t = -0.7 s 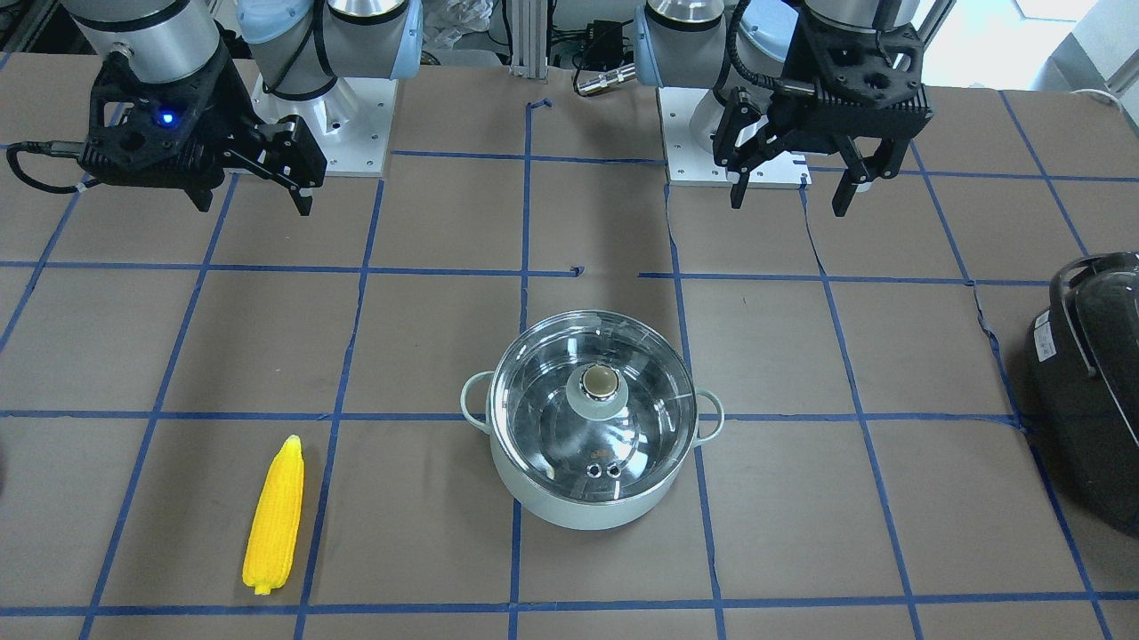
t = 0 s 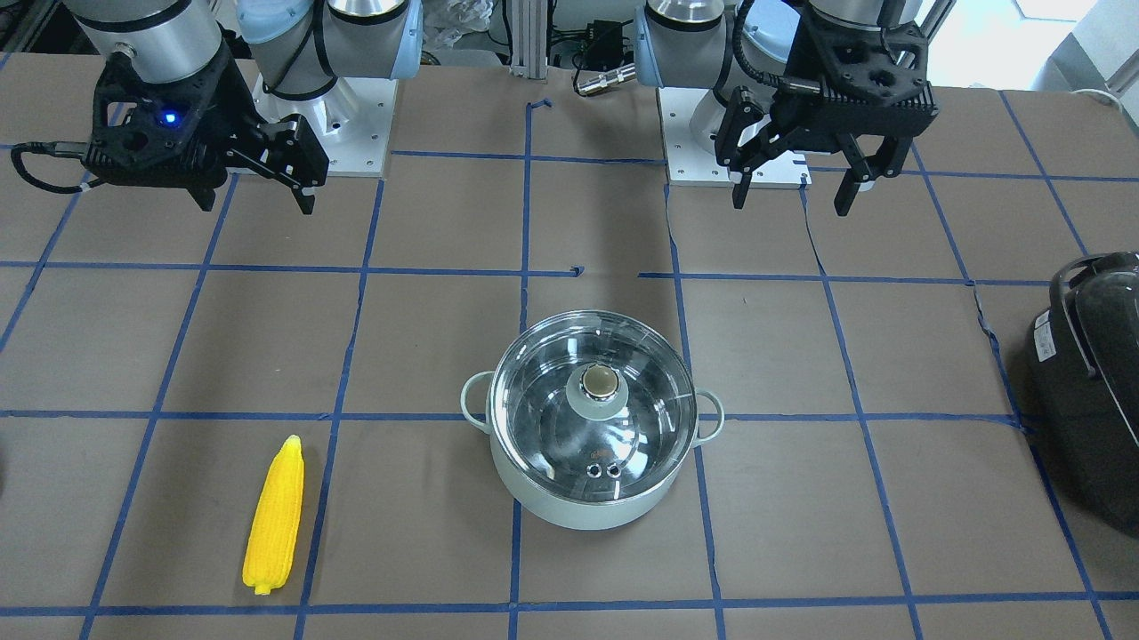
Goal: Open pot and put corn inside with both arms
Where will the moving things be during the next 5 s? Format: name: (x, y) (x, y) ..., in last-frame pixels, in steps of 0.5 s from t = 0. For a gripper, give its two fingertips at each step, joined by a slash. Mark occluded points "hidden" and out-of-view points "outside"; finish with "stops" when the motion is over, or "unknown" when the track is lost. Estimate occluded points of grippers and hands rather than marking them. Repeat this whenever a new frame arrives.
glass pot lid: (593, 404) (593, 404) (593, 404) (593, 404) (593, 404) (593, 404) (593, 404) (593, 404) (647, 404) (742, 405) (838, 405)
robot's left gripper: (835, 213)/(741, 206) (849, 213)/(755, 208) (848, 214)/(755, 209) (846, 219)/(753, 216) (767, 285)/(680, 291) (662, 360)/(580, 365) (636, 383)/(560, 386) (627, 390)/(563, 392) (619, 387)/(578, 388) (680, 355)/(635, 356) (859, 384)/(816, 385)
robot's right gripper: (307, 210)/(216, 206) (308, 210)/(216, 206) (308, 209)/(217, 206) (308, 211)/(217, 207) (307, 213)/(216, 210) (306, 217)/(214, 213) (284, 266)/(195, 259) (279, 388)/(197, 380) (293, 454)/(217, 447) (299, 477)/(225, 471) (306, 498)/(234, 492)

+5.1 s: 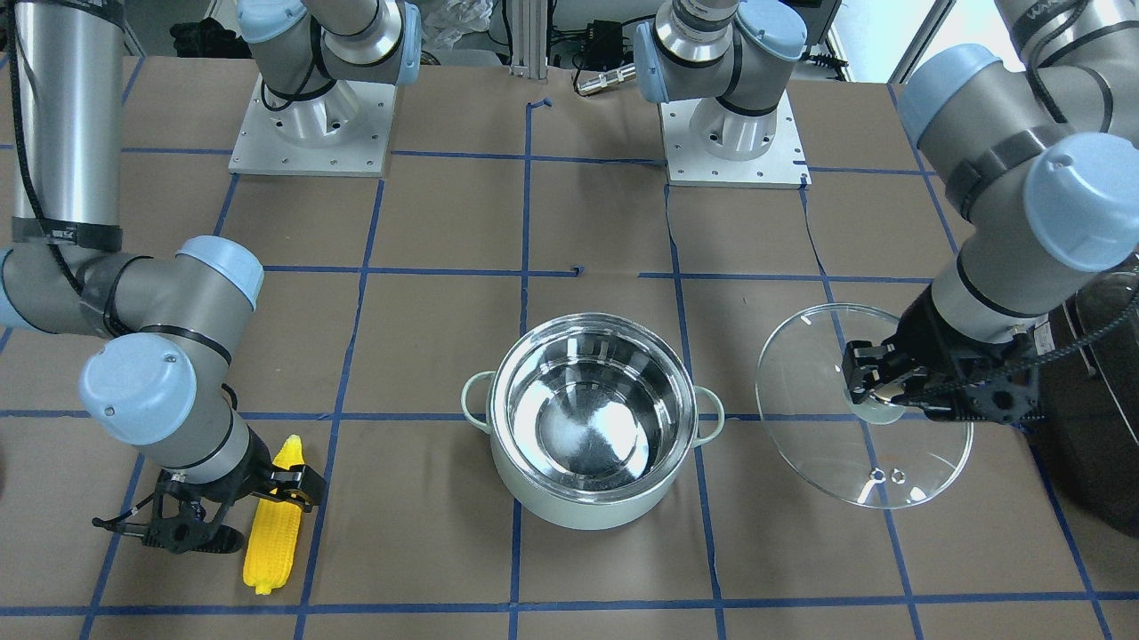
yellow corn cob: (274, 516) (274, 516) (303, 491) (352, 447) (434, 414) (573, 410) (584, 414) stops
glass pot lid: (865, 405) (885, 414) (890, 418) (885, 419) (879, 421) stops
robot's left gripper: (893, 395)/(852, 396) (919, 412)/(883, 411) (920, 414)/(885, 413) (908, 417)/(875, 416) (909, 415)/(873, 413) (925, 410)/(873, 408) (948, 374)/(881, 371) (957, 304)/(882, 301) (916, 236)/(829, 233) (867, 201)/(775, 199) (869, 241)/(772, 239)
robot's right gripper: (309, 504)/(238, 498) (321, 518)/(255, 515) (298, 519)/(270, 519) (303, 470)/(271, 468) (454, 422)/(448, 421) (575, 420)/(570, 420) (590, 415)/(570, 415) (615, 399)/(550, 397) (593, 393)/(513, 389) (410, 381)/(321, 366) (286, 291)/(191, 278)

